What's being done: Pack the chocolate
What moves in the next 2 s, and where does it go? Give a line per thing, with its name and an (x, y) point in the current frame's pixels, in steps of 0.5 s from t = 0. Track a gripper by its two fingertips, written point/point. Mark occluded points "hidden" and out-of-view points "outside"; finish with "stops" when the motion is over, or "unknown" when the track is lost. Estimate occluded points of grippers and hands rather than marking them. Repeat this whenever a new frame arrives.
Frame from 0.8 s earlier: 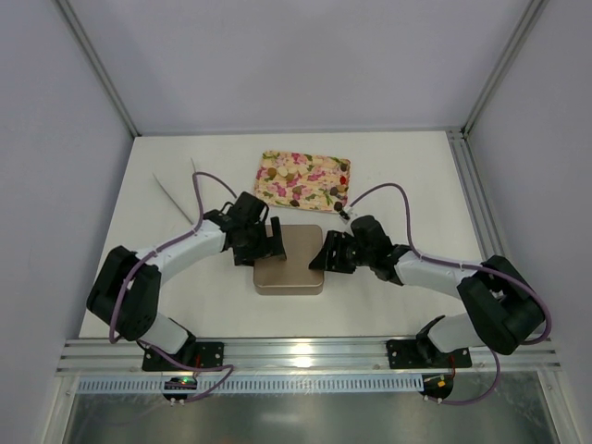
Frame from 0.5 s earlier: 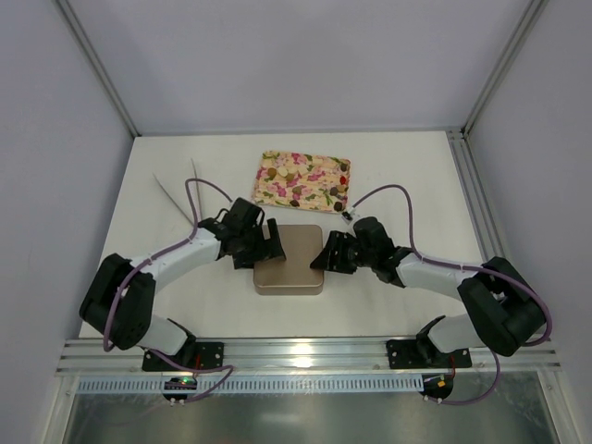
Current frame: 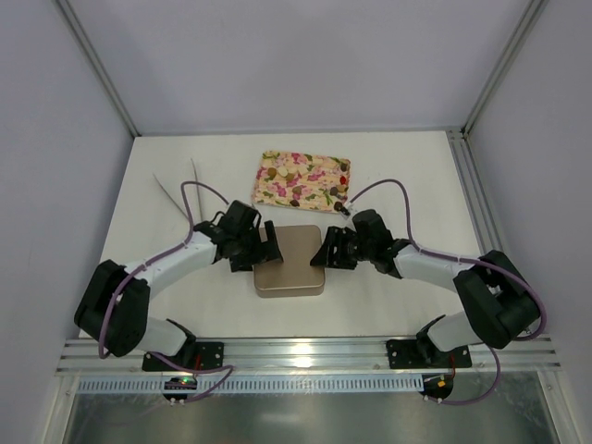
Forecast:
robot's left gripper: (253, 268)/(281, 259) (246, 241)/(272, 231) (254, 243)/(271, 235) (256, 242)/(270, 234) (251, 247)/(268, 239)
robot's right gripper: (311, 263)/(324, 265) (307, 251)/(322, 253) (304, 243)/(319, 246) (308, 239)/(322, 243) (313, 238)/(329, 241)

